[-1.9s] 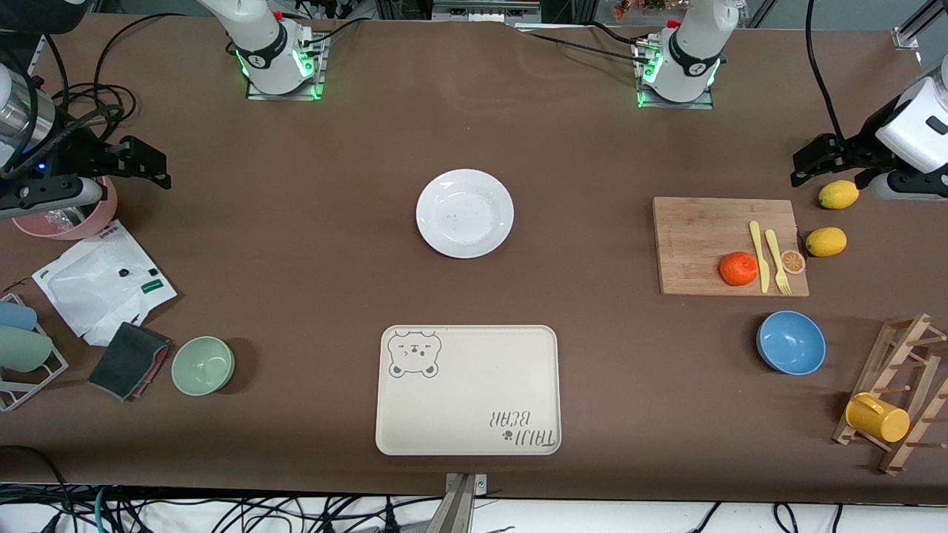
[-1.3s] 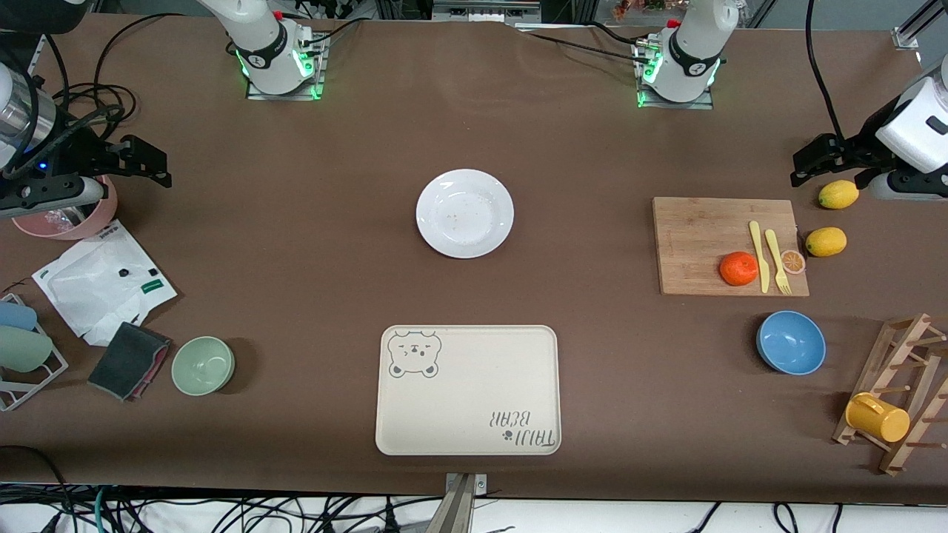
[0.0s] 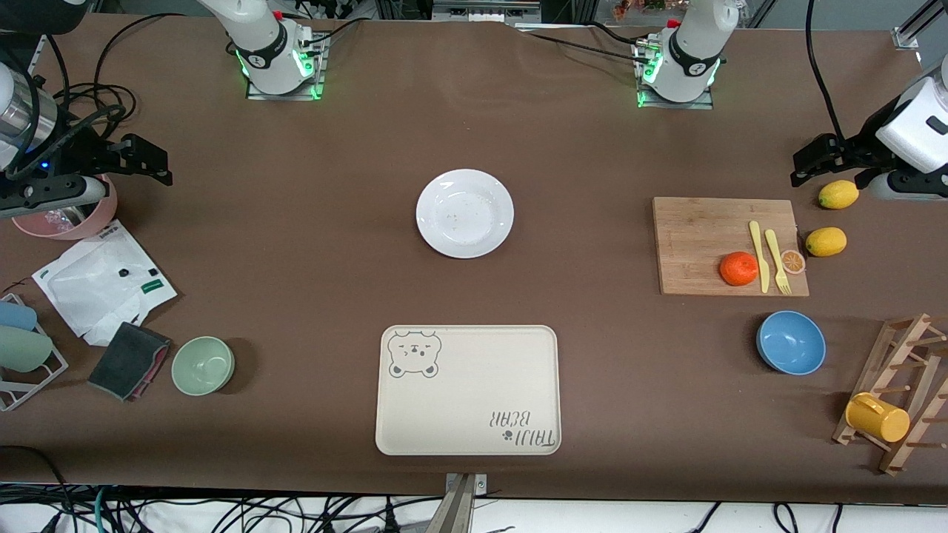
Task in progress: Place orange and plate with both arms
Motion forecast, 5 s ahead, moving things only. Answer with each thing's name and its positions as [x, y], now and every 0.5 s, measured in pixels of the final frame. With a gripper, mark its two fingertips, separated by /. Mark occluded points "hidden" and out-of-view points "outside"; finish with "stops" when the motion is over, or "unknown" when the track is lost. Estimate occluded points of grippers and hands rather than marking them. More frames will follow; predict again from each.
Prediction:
orange: [739, 268] [739, 268] [739, 268] [739, 268] [739, 268] [739, 268] [739, 268] [738, 268] [717, 264] [649, 244] hidden
robot's left gripper: [795, 181]/[854, 183] [791, 185]/[848, 187] [773, 204]/[827, 205] [758, 246]/[806, 246] [729, 268]/[771, 269] [728, 268]/[769, 269] [724, 267]/[763, 269] [722, 269]/[755, 269] [706, 264]/[742, 266] [603, 241]/[637, 232] [509, 214]/[539, 198]

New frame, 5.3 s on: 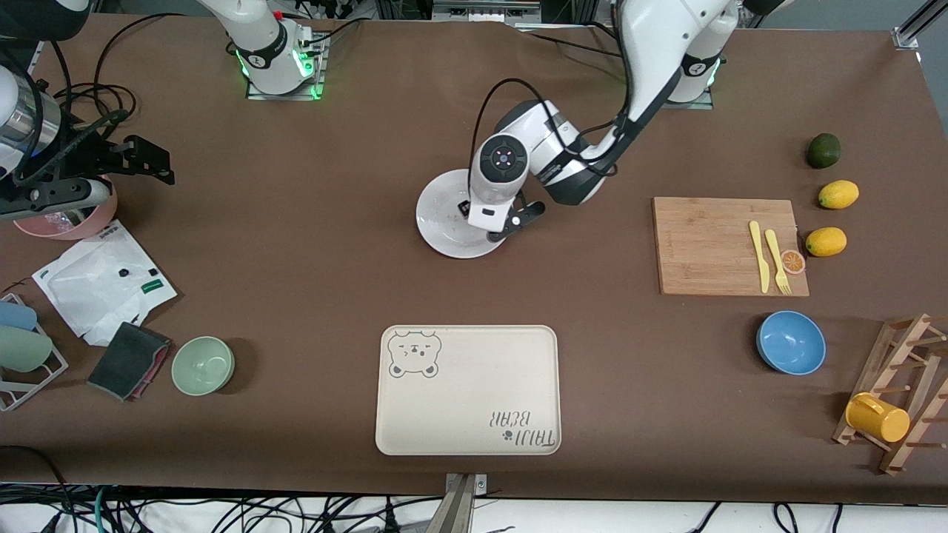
robot's left gripper: [473, 209]/[500, 192] [455, 221]/[479, 204] [453, 228]/[483, 207] [499, 235]/[533, 213] [583, 247]/[626, 235] [691, 229]/[743, 228] [767, 212]/[823, 218] [778, 211]/[836, 216] [783, 192]/[841, 196] stops
robot's right gripper: [113, 190]/[170, 180] [114, 190]/[170, 180] [116, 191]/[172, 180] [163, 202]/[212, 190] [233, 219]/[273, 205] [284, 240]/[317, 225] [321, 242]/[345, 228] [374, 223]/[396, 212] [398, 220]/[420, 209] [402, 222]/[423, 212] [410, 220]/[430, 211]

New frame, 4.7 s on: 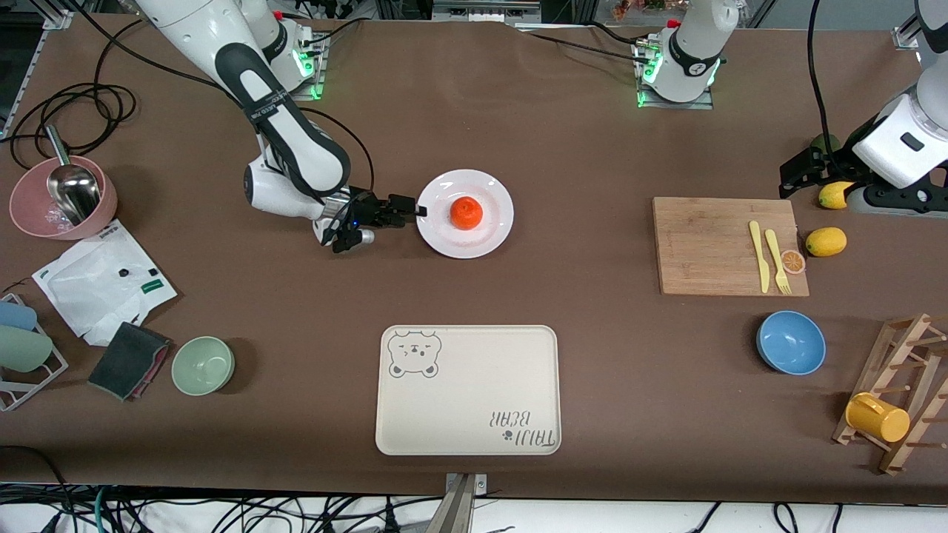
orange: [467, 213] [467, 213] [467, 213] [470, 213] [474, 212] [476, 212] [480, 225] [487, 268] [484, 338] [474, 380] [483, 373]
white plate: [465, 213] [465, 213] [466, 213] [468, 213] [472, 213] [475, 212] [478, 225] [485, 268] [483, 336] [473, 380] [481, 373]
robot's right gripper: [405, 222]/[426, 212] [412, 220]/[430, 212] [416, 219]/[432, 213] [426, 217]/[438, 211] [429, 217]/[437, 213] [433, 215]/[434, 214] [436, 222]/[437, 222] [441, 257]/[442, 257] [439, 321]/[440, 321] [429, 364]/[430, 364] [439, 358]/[440, 358]

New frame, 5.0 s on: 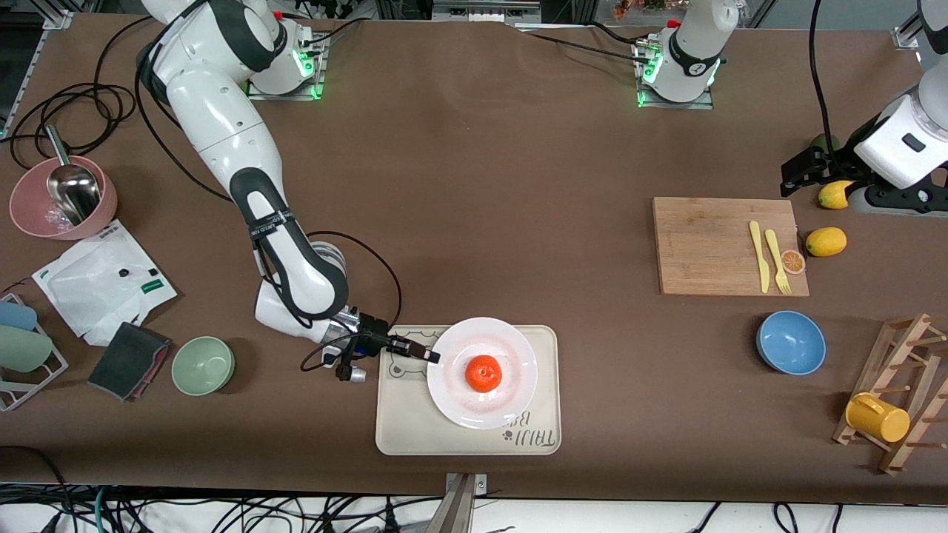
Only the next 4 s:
robot's right gripper: [439, 358]/[440, 359] [431, 361]/[438, 362] [423, 356]/[437, 354] [383, 313]/[401, 307] [283, 263]/[313, 248] [185, 218]/[231, 201] [143, 209]/[196, 193] [123, 212]/[179, 199] [115, 210]/[173, 196]

